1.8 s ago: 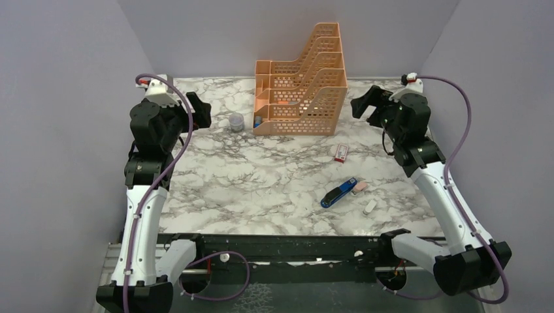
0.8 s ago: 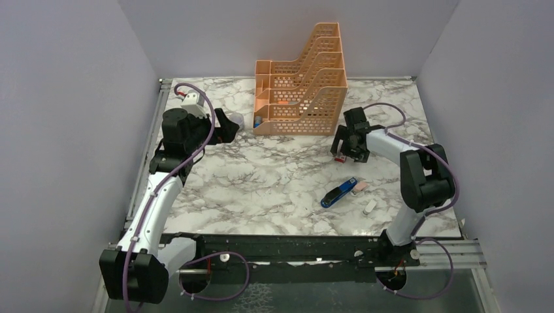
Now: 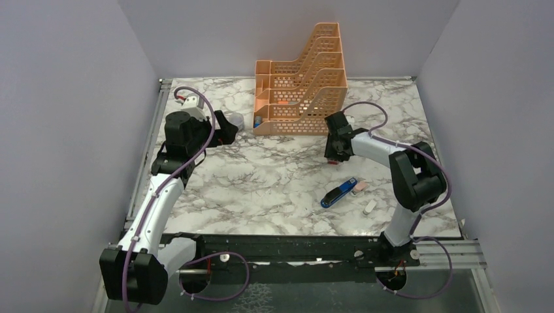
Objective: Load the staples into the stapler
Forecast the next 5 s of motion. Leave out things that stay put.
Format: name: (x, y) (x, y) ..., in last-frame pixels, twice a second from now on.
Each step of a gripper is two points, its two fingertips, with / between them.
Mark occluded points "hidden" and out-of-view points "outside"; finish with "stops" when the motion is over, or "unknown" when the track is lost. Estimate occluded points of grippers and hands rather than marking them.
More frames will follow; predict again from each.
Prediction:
red and white staple box: (334, 156) (282, 173) (280, 174) (278, 175) (275, 176) stops
robot's left gripper: (214, 129)/(237, 127) (215, 136)/(236, 130) (216, 157)/(234, 144) (226, 161)/(242, 148) (233, 161)/(248, 149) (235, 161)/(249, 149) (248, 155)/(260, 144) (264, 160)/(269, 155) (267, 163)/(270, 160) (266, 166)/(269, 163) (266, 166)/(267, 165)
robot's right gripper: (327, 157)/(336, 158) (282, 175)/(289, 172) (272, 185)/(285, 171) (277, 183)/(285, 171) (281, 182)/(291, 165) (277, 186)/(285, 170) (281, 177)/(287, 167) (277, 176)/(281, 165) (276, 175)/(278, 167) stops

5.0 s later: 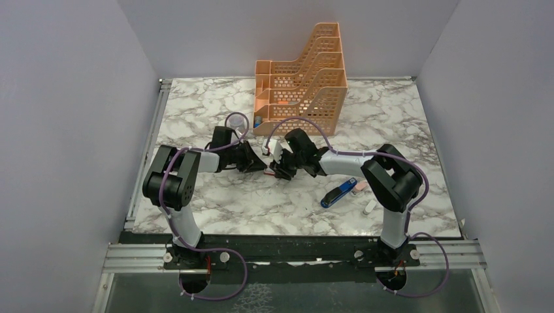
robot's right gripper: (274, 176)/(276, 168) (273, 175)/(275, 168) (271, 175)/(273, 168) (266, 179)/(271, 164) (274, 155)/(290, 147) (278, 165)/(290, 164) (279, 173)/(289, 172) (286, 173)/(289, 172) stops

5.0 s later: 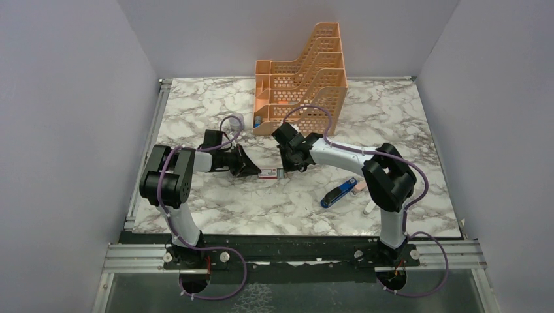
grey tray of staples: (275, 173) (275, 173) (287, 171) (301, 165) (303, 163) (303, 163) (303, 162) stops
robot's left gripper: (260, 170)/(261, 170) (261, 170)/(261, 170) (260, 169)/(260, 169) (259, 169)/(260, 168) (245, 167)/(258, 162) (259, 181)/(268, 179) (266, 175)/(272, 173) (269, 161)/(276, 159) (261, 155)/(268, 154) (261, 160)/(273, 158) (255, 157)/(271, 155)
robot's right gripper: (286, 170)/(287, 170) (288, 170)/(288, 170) (300, 167)/(300, 167) (318, 164)/(320, 164) (313, 158)/(323, 157) (312, 174)/(316, 174) (307, 173)/(311, 173) (302, 172)/(307, 172) (297, 164)/(302, 164) (308, 153)/(321, 154) (330, 175)/(349, 183)

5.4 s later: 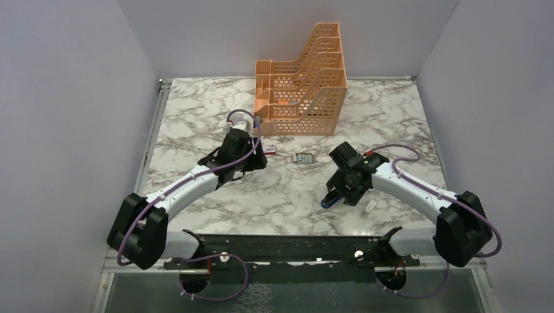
blue and black stapler: (338, 192) (320, 193) (291, 191) (279, 189) (277, 190) (275, 190) (275, 190) (274, 190) (272, 183) (271, 176) (267, 171)
robot's left gripper: (250, 162)/(266, 160) (249, 162)/(265, 160) (240, 165)/(256, 160) (237, 178)/(254, 170) (246, 183)/(258, 178) (262, 190)/(269, 186) (268, 191)/(273, 188) (270, 192)/(271, 191) (269, 186)/(270, 185) stops
robot's right gripper: (330, 190)/(343, 201) (320, 195)/(326, 198) (290, 198)/(297, 198) (276, 197)/(282, 195) (274, 204)/(285, 199) (278, 203)/(285, 200) (275, 199)/(282, 198) (274, 194)/(281, 192) (273, 177)/(279, 175) (266, 162)/(273, 160) (256, 146)/(262, 144)

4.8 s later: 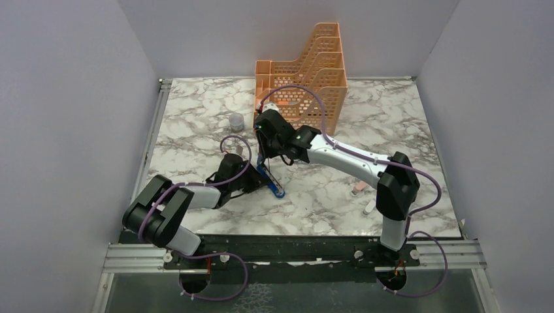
small pink staple remover: (359, 187) (359, 187) hidden hidden hidden (359, 187) (359, 187) (359, 187) (358, 187) (353, 186) (346, 185)
robot's left gripper: (268, 183)/(269, 182) (267, 183)/(268, 182) (264, 186)/(266, 185) (262, 187)/(264, 185) (259, 187)/(263, 184) (254, 187)/(259, 183) (240, 182)/(250, 177) (237, 154)/(256, 152) (242, 159)/(263, 158) (262, 167)/(278, 166) (289, 175)/(305, 176)
robot's right gripper: (260, 152)/(267, 149) (251, 142)/(257, 139) (245, 140)/(252, 138) (242, 146)/(252, 142) (243, 153)/(255, 148) (242, 156)/(257, 149) (275, 154)/(292, 150) (346, 163)/(369, 173) (358, 184)/(370, 192) (350, 182)/(355, 185) (336, 181)/(345, 184)

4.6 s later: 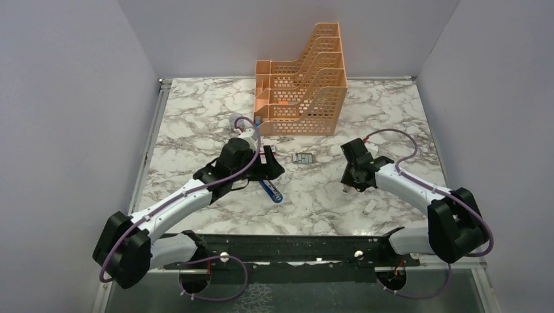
small pink staple remover: (349, 185) (345, 185) (341, 184) (338, 184) (336, 184) (333, 184) (333, 182) (333, 182) (331, 180) stops
robot's left gripper: (267, 170)/(284, 169) (292, 175)/(307, 175) (300, 174)/(312, 174) (312, 181)/(323, 182) (319, 184)/(328, 185) (320, 188)/(326, 188) stops
robot's right gripper: (345, 182)/(350, 183) (335, 181)/(347, 183) (336, 183)/(346, 185) (336, 185)/(343, 187) (335, 184)/(340, 186) (329, 185)/(333, 186) (329, 183)/(333, 185) (328, 184)/(333, 185) (327, 185)/(331, 186) (327, 180)/(332, 181) (325, 175)/(329, 176)

